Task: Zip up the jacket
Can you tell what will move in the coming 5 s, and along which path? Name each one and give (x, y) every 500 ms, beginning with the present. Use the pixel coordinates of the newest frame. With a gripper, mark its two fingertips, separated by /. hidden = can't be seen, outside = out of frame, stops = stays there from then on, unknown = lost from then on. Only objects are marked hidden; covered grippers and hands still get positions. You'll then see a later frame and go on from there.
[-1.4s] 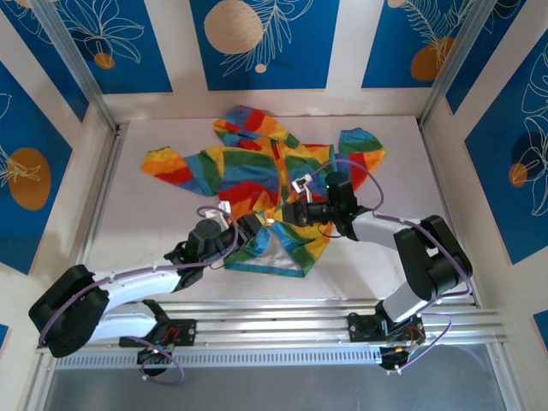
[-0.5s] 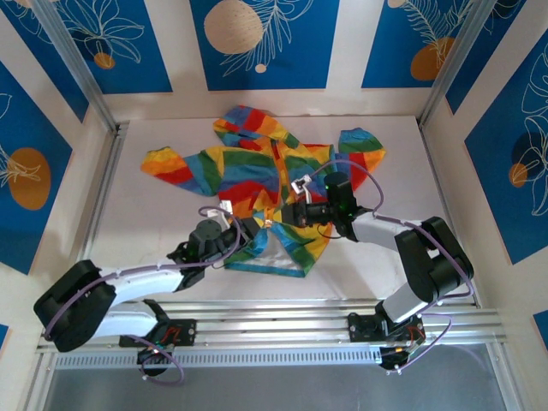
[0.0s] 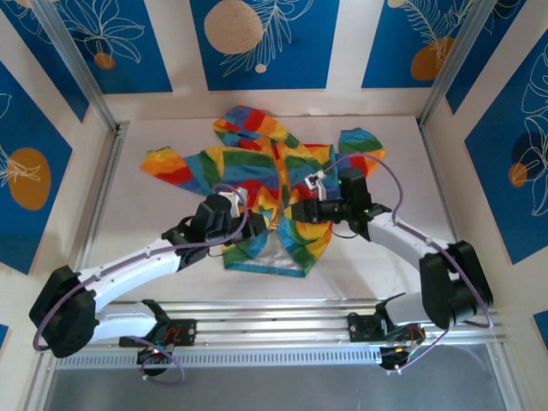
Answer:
robot's left gripper: (267, 222)/(267, 222) (269, 235)/(269, 235) (269, 239)/(269, 239) (268, 239)/(268, 239) (268, 239)/(268, 239) (265, 241)/(265, 241) (264, 240)/(264, 240) (264, 241)/(264, 241) (261, 241)/(261, 241) (259, 242)/(262, 241) (255, 247)/(262, 245)
robot's right gripper: (285, 213)/(288, 213) (278, 239)/(283, 235) (273, 249)/(278, 242) (276, 247)/(278, 244) (273, 252)/(275, 247) (273, 250)/(273, 250) (270, 252)/(273, 245) (265, 250)/(268, 243) (267, 247)/(267, 247) stops

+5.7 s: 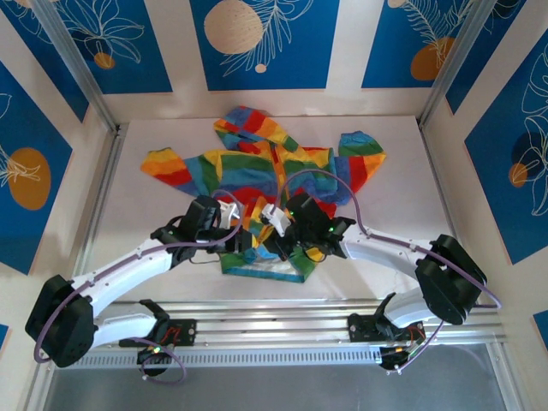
robot's left gripper: (254, 242)/(254, 242) (250, 244)/(250, 244) (246, 244)/(246, 244) (242, 244)/(242, 244) (239, 245)/(239, 245) (237, 247)/(237, 247) (235, 245)/(235, 245) (231, 248)/(231, 248) (231, 248)/(231, 248) (230, 255)/(230, 255) (234, 252)/(234, 252)
robot's right gripper: (264, 242)/(264, 242) (267, 238)/(267, 238) (266, 230)/(266, 230) (264, 219)/(264, 219) (271, 211)/(271, 211) (278, 198)/(278, 198) (276, 189)/(276, 189) (280, 178)/(280, 178) (281, 163)/(281, 163) (283, 147)/(283, 147) (290, 133)/(290, 133)

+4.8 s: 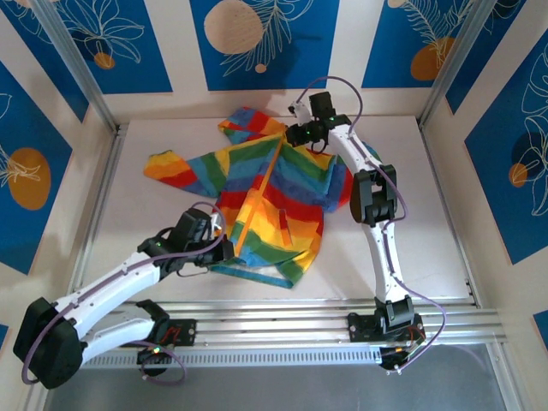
robot's left gripper: (233, 252)/(233, 252) (234, 252)/(234, 252) (233, 249)/(233, 249) (214, 250)/(228, 247) (181, 218)/(208, 218) (166, 187)/(197, 189) (157, 217)/(188, 218) (165, 203)/(195, 206) (163, 194)/(192, 196) stops
robot's right gripper: (288, 136)/(288, 136) (293, 129)/(293, 129) (296, 126)/(297, 126) (307, 119)/(318, 116) (320, 149)/(332, 146) (354, 191)/(380, 190) (360, 214)/(389, 219) (355, 199)/(383, 202) (352, 192)/(378, 193) (344, 193)/(370, 191) (344, 192)/(371, 191)

